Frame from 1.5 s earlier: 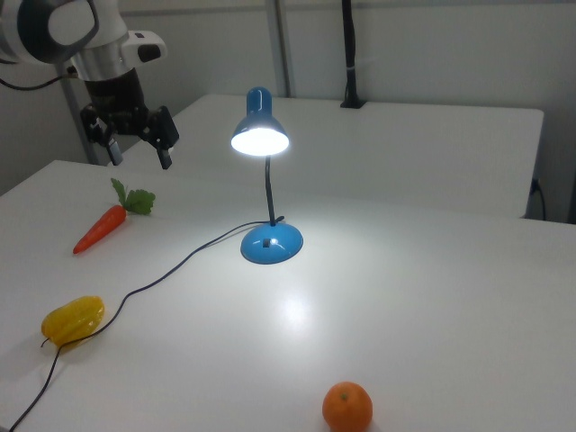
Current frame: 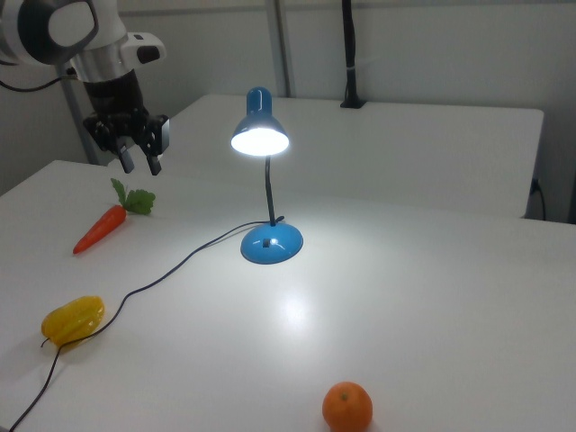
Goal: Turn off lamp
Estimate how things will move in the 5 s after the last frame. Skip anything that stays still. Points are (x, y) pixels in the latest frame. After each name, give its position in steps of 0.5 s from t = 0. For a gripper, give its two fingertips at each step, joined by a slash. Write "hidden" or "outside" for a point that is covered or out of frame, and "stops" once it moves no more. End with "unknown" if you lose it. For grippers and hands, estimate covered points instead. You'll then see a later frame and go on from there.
robot gripper: (129, 172)/(156, 174) (135, 175)/(150, 176) (141, 177)/(145, 177) (161, 204)/(165, 204) (181, 230)/(185, 230) (212, 235)/(215, 236) (234, 237)/(238, 238) (251, 237)/(255, 238) (261, 239)/(264, 240) (265, 244)/(269, 245) (266, 246)/(270, 247)

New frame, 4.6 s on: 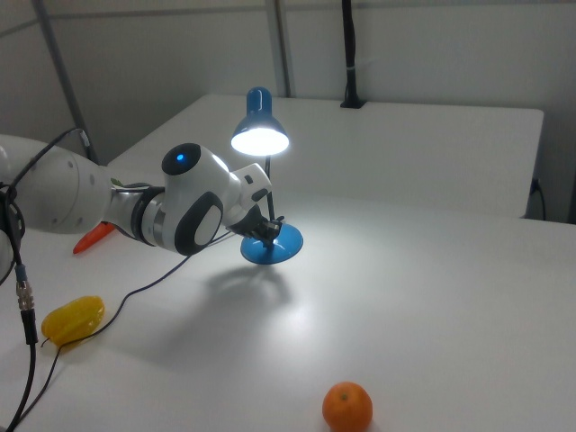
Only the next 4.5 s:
robot gripper: (266, 245)/(270, 246) (266, 246)/(270, 247) (266, 247)/(270, 248) (265, 250)/(269, 250) (251, 246)/(260, 248) (213, 232)/(239, 237) (176, 217)/(217, 226) (144, 201)/(196, 212) (126, 180)/(174, 191) (107, 158)/(153, 170)

